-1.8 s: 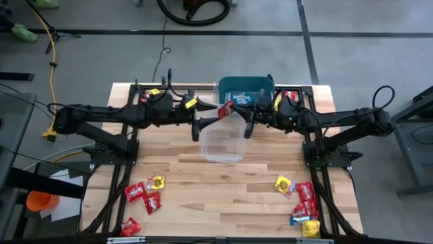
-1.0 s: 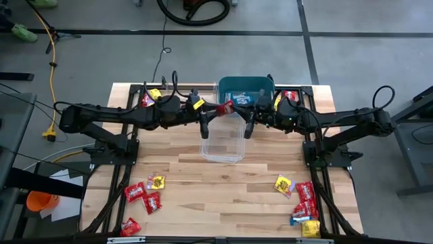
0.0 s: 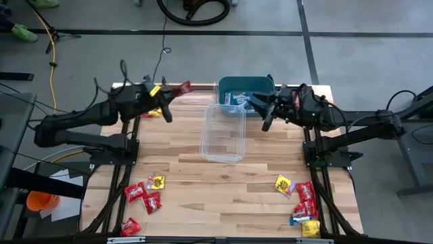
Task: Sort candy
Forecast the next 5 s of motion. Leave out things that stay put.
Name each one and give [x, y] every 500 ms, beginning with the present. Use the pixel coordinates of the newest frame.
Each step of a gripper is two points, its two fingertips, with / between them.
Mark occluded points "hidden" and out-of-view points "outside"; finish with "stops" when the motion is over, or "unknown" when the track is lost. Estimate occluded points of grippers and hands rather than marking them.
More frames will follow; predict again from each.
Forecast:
red candy packet: [182, 89] [182, 82] [183, 89] [181, 100] stops
robot's left gripper: [180, 89]/[180, 90] [178, 85]/[178, 85] [181, 85]/[181, 85] [180, 86]/[186, 88] [181, 86]/[184, 91] [190, 110]/[190, 119] [189, 106]/[190, 115] [189, 105]/[189, 113] stops
robot's right gripper: [249, 101]/[253, 95] [247, 102]/[251, 96] [248, 99]/[252, 94] [248, 99]/[252, 94] [248, 97]/[252, 92] [244, 107]/[246, 101] [244, 108]/[246, 101] [278, 94]/[285, 94] [292, 104]/[298, 108] [298, 110]/[302, 115] [295, 110]/[298, 115]

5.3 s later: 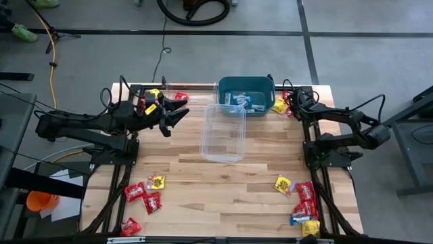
red candy packet: [292, 110] [293, 106] [292, 89] [275, 78] [247, 92] [227, 102] [216, 107] [212, 109] [211, 109] [197, 95] [179, 77]
robot's left gripper: [187, 102]/[189, 109] [186, 101]/[188, 109] [186, 101]/[188, 109] [185, 100]/[188, 108] [191, 106]/[193, 116] [198, 109]/[199, 119] [206, 109]/[208, 119] [210, 108]/[212, 118] [210, 110]/[211, 111] [195, 99]/[195, 99] [174, 72]/[174, 72]
robot's right gripper: [295, 112]/[296, 114] [295, 112]/[295, 112] [308, 84]/[308, 84] [281, 81]/[281, 81] [246, 104]/[246, 104] [227, 103]/[227, 103] [220, 105]/[220, 105] [216, 108]/[216, 108] [216, 109]/[216, 109] [232, 100]/[238, 92] [243, 94]/[252, 85]

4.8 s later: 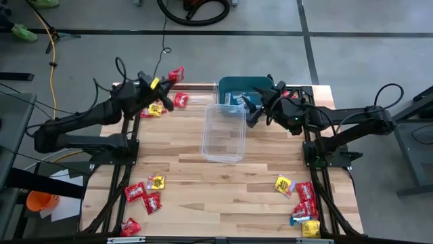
red candy packet: [176, 75] [182, 81] [185, 93] [187, 96] stops
robot's left gripper: [175, 79]/[175, 79] [181, 87]/[181, 87] [183, 96]/[184, 96] [179, 87]/[185, 89] [188, 89]/[191, 92] [199, 114]/[198, 123] stops
robot's right gripper: [242, 96]/[251, 87] [244, 94]/[253, 85] [245, 97]/[254, 90] [245, 97]/[254, 90] [241, 93]/[249, 86] [233, 116]/[233, 106] [233, 116]/[233, 106] [233, 116]/[233, 107] [258, 161]/[260, 155] [290, 184]/[298, 178] [298, 206]/[305, 201]

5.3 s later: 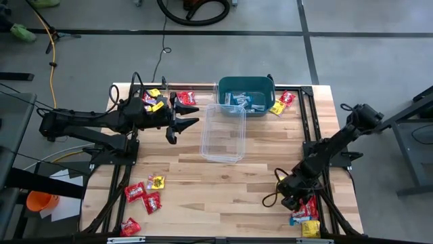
red candy packet: [301, 211] [301, 211] [297, 216] [265, 194] [232, 142] [224, 124] [216, 112] [216, 106] [216, 106] [213, 105] [199, 97]
blue candy bar: [300, 220] [300, 220] [294, 228] stops
robot's left gripper: [199, 110]/[199, 119] [199, 110]/[199, 119] [199, 110]/[199, 119] [199, 106]/[199, 115] [199, 107]/[199, 116] [199, 107]/[199, 116] [199, 106]/[200, 116] [208, 101]/[211, 114] [217, 100]/[220, 113] [217, 105]/[218, 106] [192, 83]/[193, 84]
robot's right gripper: [298, 211]/[305, 205] [301, 211]/[308, 205] [298, 212]/[298, 211] [266, 189]/[266, 189] [234, 139]/[234, 139] [224, 114]/[224, 114] [219, 106]/[219, 106] [220, 103]/[220, 102] [220, 105]/[220, 104] [221, 106]/[222, 103] [243, 97]/[248, 87]

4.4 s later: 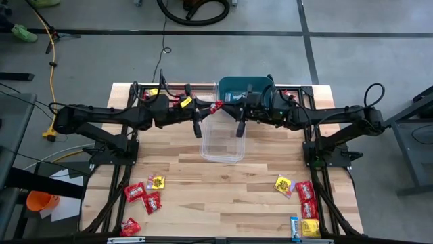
red candy packet: [216, 106] [202, 99] [188, 91] [192, 100] [195, 108] stops
robot's left gripper: [218, 105]/[219, 106] [199, 89]/[199, 89] [187, 91]/[187, 91] [188, 95]/[192, 97] [185, 84]/[192, 88] [189, 87]/[190, 96] [198, 111]/[199, 123] stops
robot's right gripper: [220, 106]/[220, 105] [239, 96]/[245, 86] [245, 101]/[251, 93] [243, 103]/[249, 96] [243, 104]/[249, 95] [241, 103]/[246, 94] [238, 119]/[240, 109] [238, 119]/[240, 110] [269, 167]/[274, 162] [297, 188]/[304, 183] [299, 188]/[305, 181]

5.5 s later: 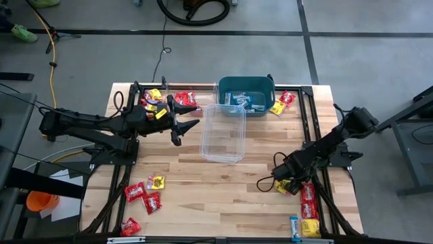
red candy packet: [306, 192] [304, 188] [270, 169] [242, 142] [221, 116] [208, 101] [205, 103] [188, 94] [179, 90] [179, 91] [177, 102]
robot's left gripper: [197, 109]/[199, 120] [197, 107]/[199, 119] [196, 104]/[199, 115] [192, 102]/[195, 112] [195, 100]/[199, 112] [203, 97]/[208, 110] [205, 100]/[206, 103] [188, 95]/[188, 95] [177, 95]/[177, 95] [181, 93]/[182, 94] [179, 91]/[185, 95]
robot's right gripper: [303, 187]/[307, 181] [301, 182]/[301, 182] [269, 162]/[269, 162] [227, 121]/[227, 121] [215, 99]/[215, 99] [215, 96]/[215, 96] [214, 99]/[214, 99] [225, 96]/[228, 89] [240, 97]/[245, 88] [241, 94]/[247, 86] [242, 97]/[248, 89]

